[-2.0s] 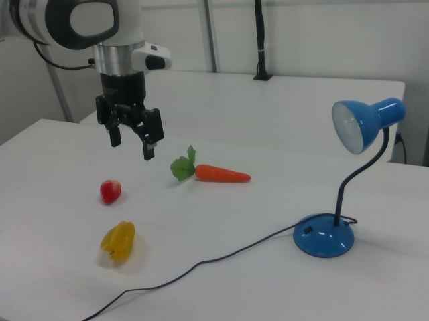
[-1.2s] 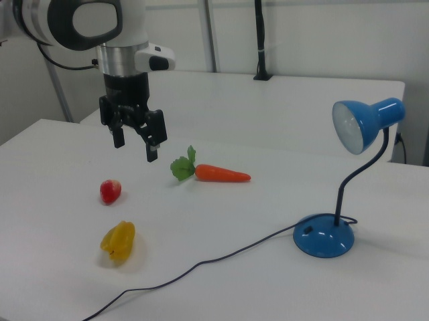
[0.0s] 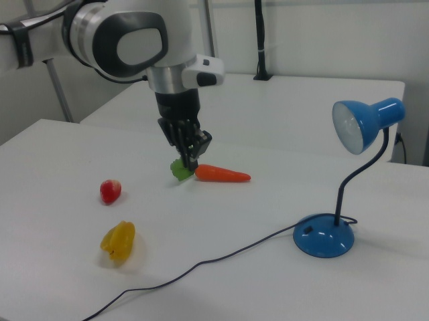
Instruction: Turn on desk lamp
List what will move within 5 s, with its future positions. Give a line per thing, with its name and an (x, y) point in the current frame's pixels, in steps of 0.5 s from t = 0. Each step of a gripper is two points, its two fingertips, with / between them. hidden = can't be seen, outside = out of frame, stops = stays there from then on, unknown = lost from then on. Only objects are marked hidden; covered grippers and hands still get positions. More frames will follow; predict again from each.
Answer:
gripper: (194, 169)/(188, 165) (231, 169)/(231, 168) (275, 180)/(274, 180) (298, 208)/(298, 208) (313, 220)/(312, 220) (314, 223)/(314, 223) (314, 227)/(314, 227) stops

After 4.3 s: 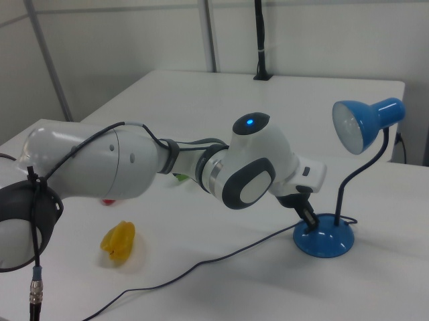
gripper: (316, 226)/(315, 226) (317, 226)/(317, 226) (318, 222)/(318, 222) (319, 218)/(319, 218) (315, 220)/(315, 220) (310, 223)/(310, 223) (311, 224)/(311, 224) (313, 226)/(313, 226) (314, 228)/(314, 227) (314, 225)/(314, 225) (269, 197)/(269, 197)

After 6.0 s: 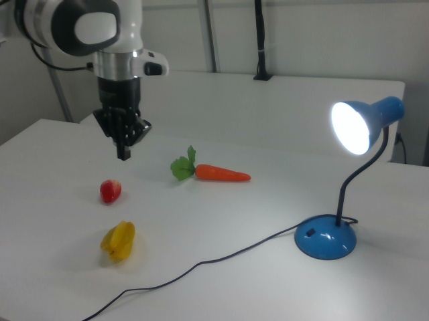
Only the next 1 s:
gripper: (129, 159)/(126, 158) (133, 154)/(105, 145) (139, 154)/(106, 143)

